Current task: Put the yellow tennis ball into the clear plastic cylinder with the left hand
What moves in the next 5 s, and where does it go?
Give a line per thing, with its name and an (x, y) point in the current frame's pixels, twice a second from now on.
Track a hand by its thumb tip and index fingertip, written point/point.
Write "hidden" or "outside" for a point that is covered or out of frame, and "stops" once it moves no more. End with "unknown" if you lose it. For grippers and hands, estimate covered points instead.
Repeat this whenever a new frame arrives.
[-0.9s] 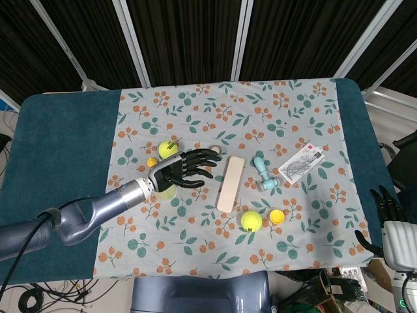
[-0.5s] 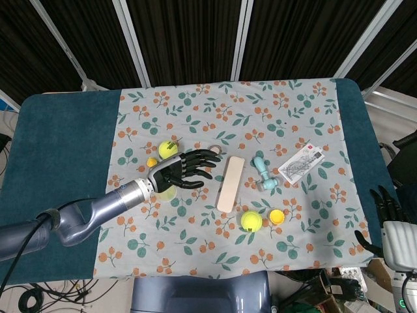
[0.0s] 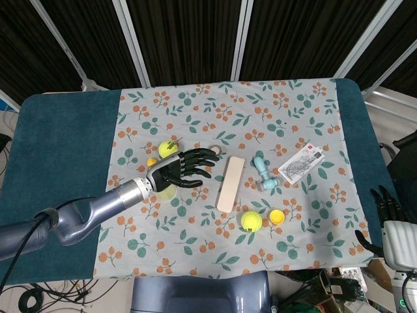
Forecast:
yellow tennis ball: (168, 150) hidden hidden (168, 150) (168, 150) (168, 150) (168, 151) (165, 149) (158, 136) (146, 141) (141, 169)
left hand: (203, 183)/(216, 153) (193, 174)/(205, 142) (166, 161)/(173, 125) (154, 157)/(157, 119) (168, 165)/(171, 128) (171, 164)/(175, 129) (171, 164)/(175, 138) (169, 158)/(172, 139) (161, 146)/(164, 126) (148, 153)/(154, 130) (140, 181)/(150, 158)

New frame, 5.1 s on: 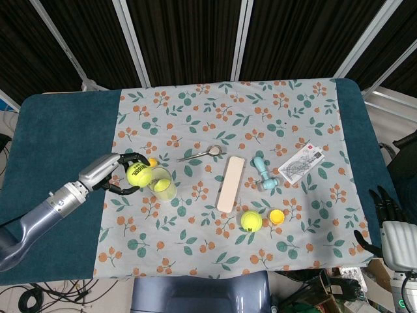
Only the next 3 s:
yellow tennis ball: (139, 175) (155, 174) (157, 176) (159, 181) stops
left hand: (139, 187)/(149, 164) (154, 186)/(165, 164) (152, 196)/(167, 159) (145, 187)/(157, 145) (111, 186)/(118, 148) (52, 210)/(42, 169) (42, 224)/(28, 183)

